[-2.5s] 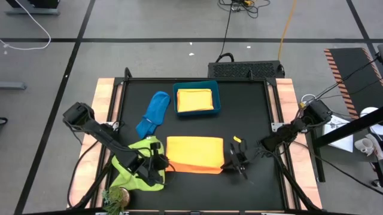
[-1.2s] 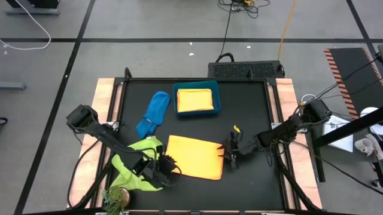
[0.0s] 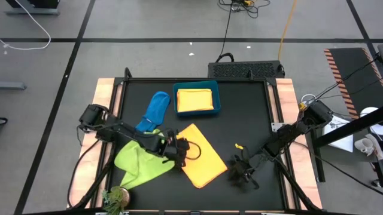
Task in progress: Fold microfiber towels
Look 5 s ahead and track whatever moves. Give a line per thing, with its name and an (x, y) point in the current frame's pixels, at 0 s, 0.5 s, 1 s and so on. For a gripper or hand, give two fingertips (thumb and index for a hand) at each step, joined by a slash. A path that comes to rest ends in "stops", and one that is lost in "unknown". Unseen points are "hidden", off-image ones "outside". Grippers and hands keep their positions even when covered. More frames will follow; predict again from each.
left gripper: (185, 146)/(183, 155) (194, 176)/(190, 183) (198, 181)/(195, 189) (199, 182)/(197, 189) (199, 183)/(197, 189) (199, 184)/(198, 189) (200, 184)/(199, 188) (201, 184)/(200, 188) (201, 185)/(199, 188) (199, 182)/(197, 185) (194, 177)/(193, 181)

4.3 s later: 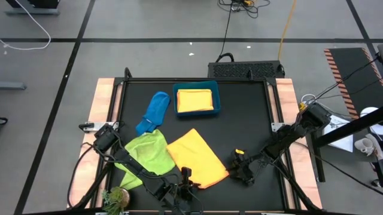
orange microfiber towel: (197, 159) (196, 158) (193, 156) (193, 156) (193, 156) (194, 156) (202, 156) (209, 162) (207, 166) (206, 162) (206, 156)
left gripper: (200, 185)/(199, 187) (196, 179)/(195, 183) (190, 175)/(190, 179) (189, 174)/(189, 178) (189, 174)/(189, 178) (190, 173)/(190, 177) (198, 169)/(197, 171) (200, 176)/(199, 178) (194, 181)/(193, 183) (193, 165)/(193, 167) (194, 150)/(194, 152)
right gripper: (226, 170)/(229, 176) (226, 171)/(228, 177) (222, 168)/(222, 175) (218, 167)/(219, 175) (215, 167)/(219, 175) (217, 170)/(220, 174) (225, 168)/(227, 171) (233, 178)/(234, 180) (226, 184)/(228, 186) (222, 165)/(223, 168) (220, 148)/(220, 150)

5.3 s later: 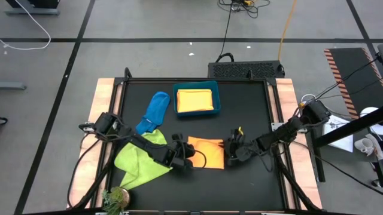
orange microfiber towel: (205, 153) (205, 153) (205, 153) (205, 153) (205, 153) (204, 150) (201, 144) (198, 138) (196, 122) (195, 100) (195, 84)
left gripper: (194, 145)/(194, 148) (191, 146)/(192, 154) (187, 156)/(189, 163) (186, 163)/(189, 169) (188, 162)/(192, 167) (190, 160)/(191, 162) (187, 147)/(187, 149) (184, 134)/(183, 136) (183, 114)/(182, 116) (183, 89)/(182, 92) (183, 73)/(182, 76)
right gripper: (218, 143)/(219, 146) (221, 144)/(219, 149) (224, 154)/(222, 160) (223, 163)/(222, 171) (219, 164)/(221, 172) (219, 158)/(221, 165) (218, 146)/(220, 151) (218, 134)/(218, 137) (216, 116)/(217, 118) (214, 93)/(214, 95) (212, 77)/(213, 79)

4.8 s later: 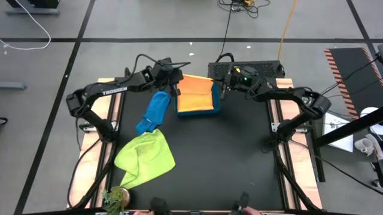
orange microfiber towel: (195, 87) (196, 78) (195, 94) (196, 95) stops
left gripper: (183, 75)/(182, 77) (183, 71)/(183, 73) (185, 80)/(185, 87) (181, 99)/(181, 104) (178, 119)/(177, 122) (173, 132)/(173, 134) (172, 132)/(172, 135) (165, 133)/(164, 135) (164, 140)/(163, 142) stops
right gripper: (212, 79)/(213, 81) (212, 74)/(212, 76) (213, 80)/(211, 87) (220, 94)/(219, 103) (227, 109)/(227, 120) (231, 125)/(233, 133) (228, 126)/(229, 132) stops
human hand on the left: (151, 214)/(147, 211) (151, 211)/(153, 202) outside outside outside outside outside outside outside outside outside

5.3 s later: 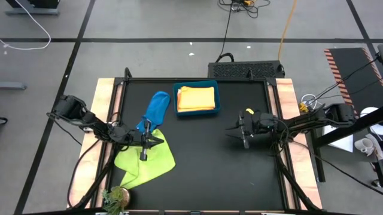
lime green microfiber towel: (144, 159) (144, 159) (144, 159) (144, 159) (144, 159) (144, 159) (144, 159) (144, 159) (144, 159) (166, 159) (187, 153)
right gripper: (225, 129)/(226, 135) (217, 134)/(219, 140) (207, 137)/(210, 143) (192, 144)/(196, 150) (179, 155)/(183, 160) (170, 158)/(173, 163) (170, 158)/(173, 163) (172, 161)/(174, 166) (173, 164)/(174, 167) (194, 148)/(195, 151) (214, 141)/(215, 143)

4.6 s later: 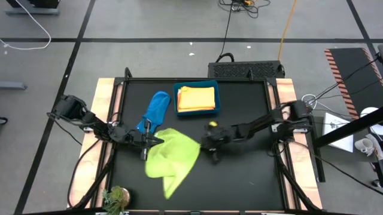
lime green microfiber towel: (171, 159) (190, 152) (198, 149) (198, 149) (198, 149) (197, 149) (192, 150) (191, 150) (192, 150) (194, 153) (196, 156)
left gripper: (164, 140)/(163, 142) (164, 140)/(163, 142) (172, 140)/(171, 142) (180, 143)/(179, 146) (179, 152)/(178, 156) (176, 158)/(174, 163) (165, 149)/(164, 155) (181, 162)/(178, 170) (194, 178)/(190, 186) (190, 179)/(187, 185) (186, 181)/(184, 185)
right gripper: (199, 145)/(200, 147) (218, 140)/(219, 142) (226, 138)/(226, 140) (226, 138)/(226, 140) (225, 138)/(226, 140) (225, 138)/(226, 140) (225, 138)/(226, 140) (225, 138)/(226, 140) (225, 140)/(226, 142) (227, 150)/(228, 152) (229, 160)/(230, 162)

